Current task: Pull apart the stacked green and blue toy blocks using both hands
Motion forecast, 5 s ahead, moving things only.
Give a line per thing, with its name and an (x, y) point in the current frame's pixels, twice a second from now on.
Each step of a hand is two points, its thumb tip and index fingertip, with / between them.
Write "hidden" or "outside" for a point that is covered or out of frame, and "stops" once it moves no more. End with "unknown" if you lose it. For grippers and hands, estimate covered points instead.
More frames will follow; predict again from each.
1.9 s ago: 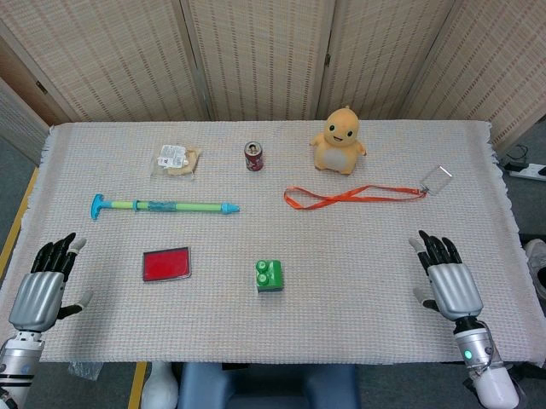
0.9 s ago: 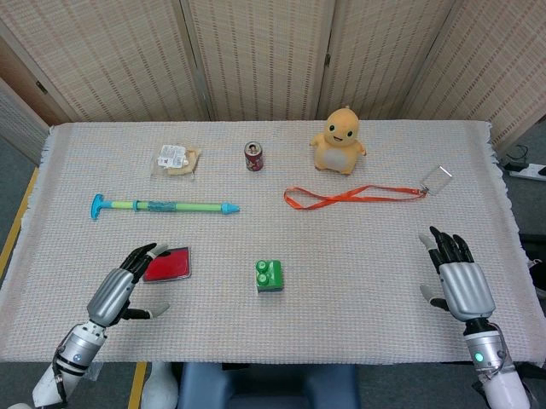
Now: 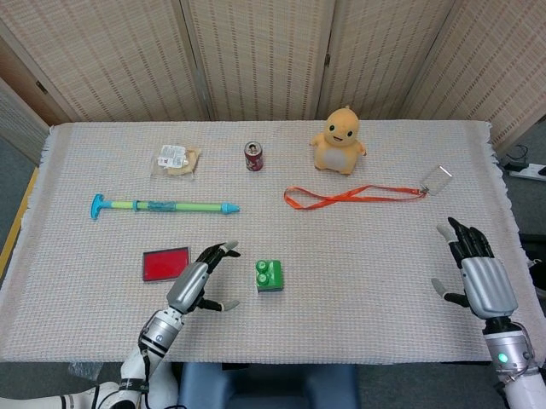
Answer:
green toy block: (269, 275) (269, 275) (269, 275) (269, 275) (269, 275) (267, 275) (259, 268) (247, 263) (237, 258) stops
blue toy block: (270, 278) (270, 278) (270, 278) (270, 278) (270, 278) (269, 279) (264, 272) (255, 266) (247, 261) stops
left robot hand: (239, 302)/(237, 243) (250, 297)/(247, 239) (257, 296)/(256, 240) (265, 294)/(264, 242) (265, 292)/(267, 245) (265, 290)/(266, 257) (257, 284)/(256, 253) (246, 279)/(242, 247) (236, 276)/(232, 243) stops
right robot hand: (432, 279)/(437, 226) (440, 278)/(449, 223) (446, 278)/(455, 223) (451, 278)/(462, 222) (453, 277)/(466, 222) (454, 277)/(467, 222) (448, 279)/(457, 224) (422, 284)/(424, 230) (365, 281)/(360, 229) (318, 273)/(309, 224) (286, 270)/(277, 222)

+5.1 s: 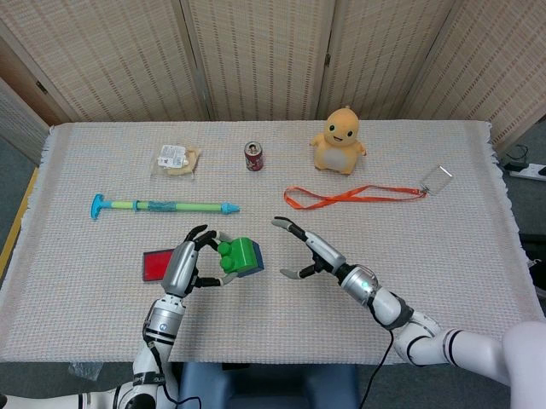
green toy block: (238, 256) (235, 253) (234, 253) (233, 254) (233, 255) (234, 251) (225, 253) (222, 262) (227, 269) (236, 276) (247, 284)
blue toy block: (249, 259) (247, 257) (246, 257) (245, 258) (245, 257) (249, 255) (266, 255) (303, 254) (314, 257) (310, 258) (291, 258)
left robot hand: (237, 273)/(233, 240) (234, 271)/(229, 238) (232, 271)/(228, 238) (231, 272)/(227, 240) (231, 273)/(227, 240) (233, 269)/(228, 236) (224, 270)/(218, 238) (221, 278)/(215, 249) (225, 284)/(221, 255) (231, 288)/(228, 256) (222, 284)/(223, 245)
right robot hand: (281, 270)/(271, 222) (260, 275)/(250, 228) (251, 274)/(241, 233) (247, 273)/(240, 235) (245, 272)/(241, 236) (251, 270)/(248, 236) (270, 269)/(263, 238) (307, 267)/(299, 239) (317, 270)/(311, 240) (319, 271)/(310, 237) (327, 270)/(316, 224)

